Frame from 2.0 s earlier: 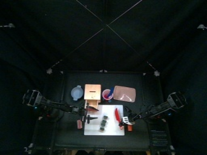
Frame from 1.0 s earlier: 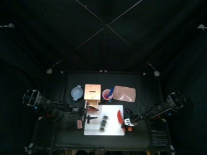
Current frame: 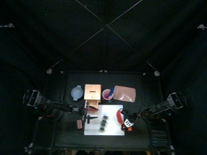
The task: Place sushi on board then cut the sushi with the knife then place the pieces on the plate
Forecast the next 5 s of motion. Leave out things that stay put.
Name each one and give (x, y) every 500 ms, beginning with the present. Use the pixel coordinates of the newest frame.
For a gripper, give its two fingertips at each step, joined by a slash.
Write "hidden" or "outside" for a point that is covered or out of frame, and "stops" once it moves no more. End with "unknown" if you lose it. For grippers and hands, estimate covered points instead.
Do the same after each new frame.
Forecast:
green sushi piece: (105, 118) (105, 118) (105, 118) (105, 118) (105, 118) (108, 116) (113, 111) (118, 101) (118, 95) (118, 92) (120, 92)
left gripper: (99, 110)/(98, 117) (100, 109)/(99, 116) (100, 108)/(99, 115) (100, 107)/(99, 114) (96, 105)/(96, 113) (96, 105)/(96, 113) stops
right gripper: (122, 129)/(126, 130) (121, 124)/(123, 127) (112, 111)/(111, 117) (105, 113)/(105, 118) (105, 116)/(104, 119) (108, 115)/(106, 117) (113, 110)/(112, 113) (119, 100)/(117, 102) (118, 94)/(117, 96) (118, 91)/(117, 93) (120, 91)/(119, 93)

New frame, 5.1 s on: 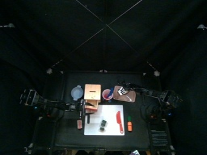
right gripper: (120, 91)/(119, 93) (120, 91)/(119, 93) (121, 92)/(118, 94) (121, 92)/(118, 94) (121, 92)/(118, 94) (119, 94)/(114, 96) (114, 103)/(111, 107) (110, 111)/(108, 116) (108, 115)/(106, 120) (105, 119)/(104, 123) (104, 120)/(103, 123)

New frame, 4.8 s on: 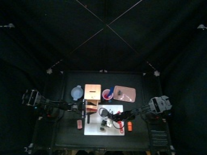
green sushi piece: (104, 122) (104, 122) (105, 120) hidden hidden hidden hidden hidden hidden (125, 92) (125, 92)
right gripper: (104, 120)/(103, 124) (104, 121)/(103, 123) (105, 119)/(104, 121) (116, 109)/(115, 111) (126, 98)/(124, 100) (125, 93)/(123, 95) (125, 91)/(124, 93) (126, 91)/(123, 94) (124, 92)/(120, 96) (113, 107)/(110, 111) (104, 119)/(102, 124)

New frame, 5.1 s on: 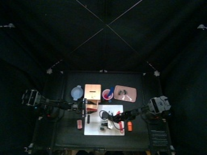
green sushi piece: (103, 125) (103, 125) (103, 125) (109, 118) (117, 112) hidden hidden (129, 95) hidden hidden hidden
right gripper: (103, 120)/(102, 125) (104, 122)/(103, 127) (103, 124)/(103, 126) (109, 117)/(108, 119) (121, 107)/(119, 109) (126, 100)/(124, 102) (128, 98)/(126, 100) (129, 95)/(127, 97) (130, 94)/(127, 96) (131, 95)/(127, 96) (125, 102)/(121, 103)

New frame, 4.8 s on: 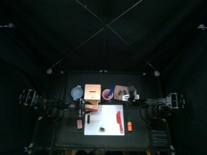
green sushi piece: (102, 129) (102, 129) (102, 129) (106, 124) (109, 118) (113, 113) hidden hidden hidden (132, 94) (133, 94)
right gripper: (131, 95)/(127, 96) (117, 111)/(114, 113) (102, 127)/(101, 130) (106, 122)/(104, 124) (109, 116)/(108, 119) (113, 111)/(112, 114) (121, 105)/(120, 107) (130, 98)/(128, 100) (133, 95)/(131, 97) (133, 94)/(131, 96) (131, 97)/(128, 99)

